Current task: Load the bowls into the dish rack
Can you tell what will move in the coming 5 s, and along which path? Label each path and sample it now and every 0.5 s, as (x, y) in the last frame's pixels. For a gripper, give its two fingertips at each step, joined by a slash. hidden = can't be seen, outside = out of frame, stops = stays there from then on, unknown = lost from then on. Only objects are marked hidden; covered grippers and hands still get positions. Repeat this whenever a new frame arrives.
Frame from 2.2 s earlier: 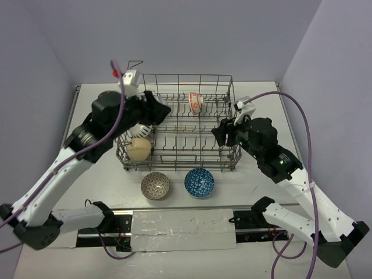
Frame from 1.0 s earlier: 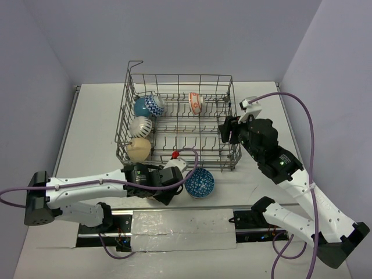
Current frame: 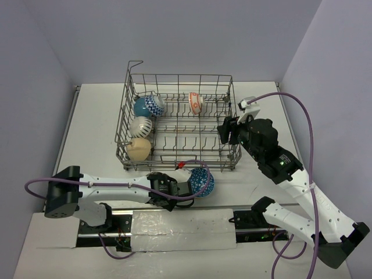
brown patterned bowl: (155, 186) (155, 186) (155, 187) (154, 189) hidden hidden (176, 121) (195, 102) (215, 96) (221, 94) (220, 94)
robot's left gripper: (158, 195)/(168, 201) (159, 194)/(167, 199) (160, 195)/(165, 197) (163, 194)/(164, 194) (170, 191)/(170, 191) (182, 179)/(182, 179) (179, 121)/(179, 121) (206, 96)/(206, 96) (217, 87)/(217, 87) stops
robot's right gripper: (217, 126)/(231, 123) (217, 127)/(231, 123) (217, 128)/(231, 124) (218, 127)/(232, 124) (219, 127)/(233, 123) (222, 126)/(237, 122) (226, 125)/(241, 122) (229, 125)/(244, 122) (229, 126)/(245, 123) (224, 126)/(241, 123) (220, 127)/(237, 123)

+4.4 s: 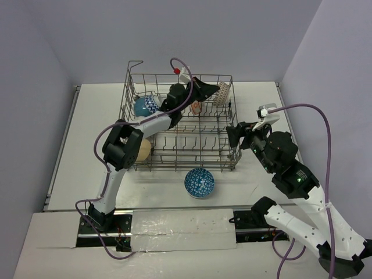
brown patterned bowl: (221, 94) (220, 94) (219, 94) (217, 94) (215, 94) (212, 94) (210, 97) (209, 100) stops
robot's left gripper: (219, 86)/(219, 86) (219, 84)/(219, 84) (214, 86)/(214, 86) (210, 87)/(210, 87) (207, 88)/(207, 88) (204, 91)/(204, 90) (204, 98)/(206, 93) (203, 102)/(208, 91) (202, 104)/(210, 94) (201, 88)/(213, 79) (199, 89)/(215, 86)
robot's right gripper: (225, 126)/(242, 123) (221, 127)/(238, 123) (218, 128)/(235, 124) (216, 129)/(233, 124) (214, 130)/(231, 125) (214, 130)/(231, 125) (215, 129)/(232, 125) (215, 129)/(232, 125) (217, 129)/(235, 125) stops

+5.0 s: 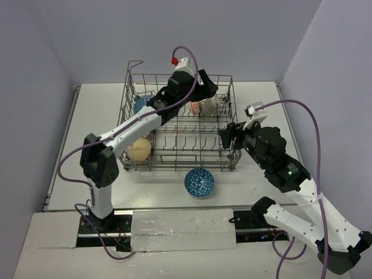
robot's left gripper: (201, 90)/(216, 86) (152, 94)/(170, 86) (156, 119)/(171, 110) (152, 123)/(166, 111) (154, 124)/(166, 112) (152, 120)/(165, 108) stops
robot's right gripper: (219, 130)/(236, 125) (214, 133)/(230, 127) (214, 134)/(230, 128) (214, 135)/(230, 128) (214, 136)/(230, 129) (214, 137)/(231, 130) stops

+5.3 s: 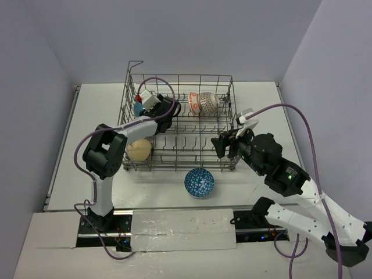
brown patterned bowl: (209, 103) (209, 103) (209, 103) (209, 103) (209, 103) (209, 103) (210, 102) (211, 101) (213, 105) (215, 109) (215, 109)
blue zigzag bowl with orange inside: hidden hidden hidden (155, 105) (156, 104) (158, 103) (159, 101) (161, 99) (162, 102) stops
white bowl with orange pattern: (196, 103) (196, 103) (196, 103) (196, 103) (196, 103) (196, 103) (197, 102) (198, 101) (200, 104) (202, 108) (202, 108)
robot's left gripper: (154, 118)/(165, 106) (154, 115)/(165, 105) (155, 115)/(166, 105) (156, 111)/(167, 101) (158, 109)/(162, 106) (158, 110)/(162, 107) (159, 107)/(161, 105) (162, 103)/(163, 102) (161, 105)/(162, 104) (162, 103)/(162, 103) (162, 102)/(162, 102)

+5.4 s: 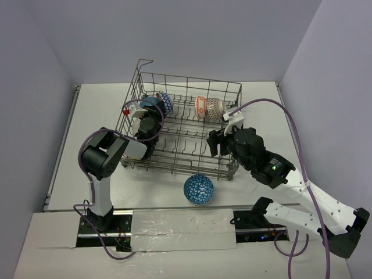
teal bowl: (150, 106) (150, 106) (150, 105) (150, 105) (151, 104) (150, 105) (150, 104) (150, 104) (150, 104) (152, 101) (155, 98)
cream bowl: (136, 148) (136, 147) (135, 147) hidden hidden hidden hidden hidden hidden hidden (135, 136)

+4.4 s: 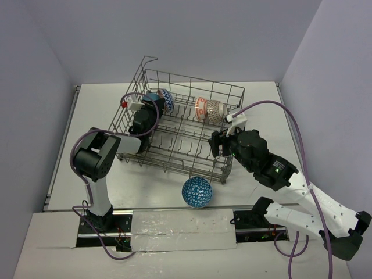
brown patterned bowl: (216, 111) (217, 110) (219, 110) (222, 110) stops
wire dish rack: (178, 121) (180, 119) (181, 117) (184, 116) stops
blue zigzag bowl with orange inside: (166, 101) (168, 98) (170, 96) (175, 94) (178, 92) (180, 90) (177, 89) (177, 91) (180, 97) (184, 101) (185, 100)
teal bowl: (152, 102) (155, 99) (158, 97) (162, 94) (166, 92) (168, 90) (164, 89) (161, 88) (162, 89) (166, 90) (167, 89)
white bowl with orange pattern: (203, 109) (204, 107) (206, 107) (209, 106) stops
cream bowl: hidden (135, 136) (135, 136) hidden hidden hidden (137, 127) stops
robot's left gripper: (163, 99)/(163, 99) (165, 96)/(165, 96) (167, 97)/(168, 96) (174, 94)/(174, 93) (174, 94)/(176, 92) (177, 92)/(178, 92) (178, 90)/(178, 90) (178, 86)/(178, 86) (178, 85)/(178, 85) (178, 85)/(178, 85) (182, 90)/(184, 88)

